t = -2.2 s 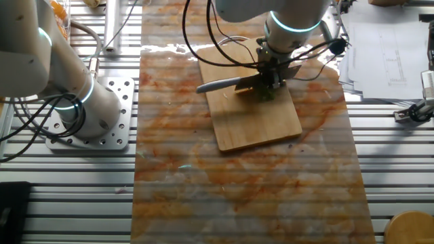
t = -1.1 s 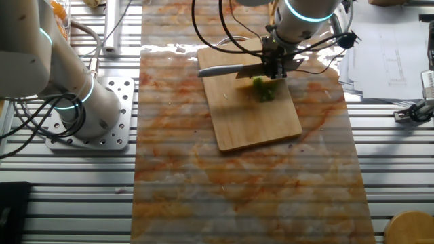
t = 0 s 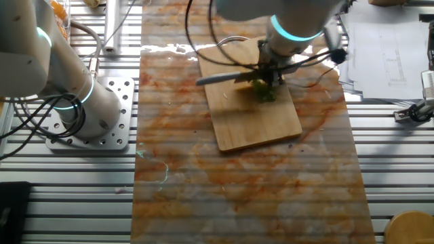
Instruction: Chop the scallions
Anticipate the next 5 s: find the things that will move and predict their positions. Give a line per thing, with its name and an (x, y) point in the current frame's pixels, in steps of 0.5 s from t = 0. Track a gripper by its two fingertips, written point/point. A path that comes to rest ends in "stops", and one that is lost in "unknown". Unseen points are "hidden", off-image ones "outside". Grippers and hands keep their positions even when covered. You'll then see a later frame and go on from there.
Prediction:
cleaver with silver handle: (252, 74) (251, 70) (252, 71) (251, 74) (248, 77) (248, 78) (248, 79) (246, 74) (247, 68) (255, 62) (265, 51)
gripper: (261, 76)/(262, 76) (261, 72)/(261, 72) (261, 73)/(261, 74) (261, 77)/(261, 77) (259, 78)/(259, 79) (258, 81)/(258, 81) (259, 80)/(259, 80) (259, 79)/(259, 80) (259, 71)/(259, 72) (264, 64)/(264, 65) (277, 55)/(277, 55)

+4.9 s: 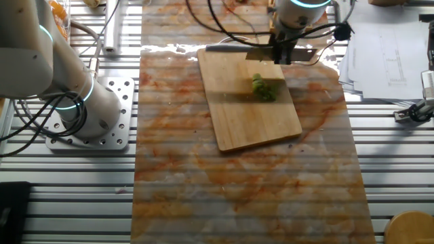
cleaver with silver handle: (264, 52) (269, 47) (269, 48) (272, 32) (279, 0) hidden hidden (283, 1) (285, 5) (283, 13) (279, 16)
gripper: (275, 56)/(275, 56) (277, 54)/(277, 54) (278, 54)/(278, 54) (281, 34)/(281, 34) (291, 2)/(291, 2) outside outside (292, 1)/(292, 2) (291, 10)/(291, 10) (286, 20)/(286, 20) (283, 21)/(283, 21)

